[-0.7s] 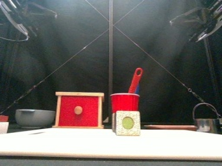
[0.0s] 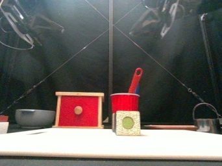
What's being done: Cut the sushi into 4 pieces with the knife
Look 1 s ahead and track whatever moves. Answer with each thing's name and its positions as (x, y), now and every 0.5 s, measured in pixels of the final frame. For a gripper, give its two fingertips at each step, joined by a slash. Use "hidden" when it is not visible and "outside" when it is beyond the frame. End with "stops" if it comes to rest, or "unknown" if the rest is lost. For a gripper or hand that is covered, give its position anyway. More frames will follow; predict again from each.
right gripper: (130, 34)/(131, 35) (125, 59)/(125, 53) (134, 79)/(129, 76)

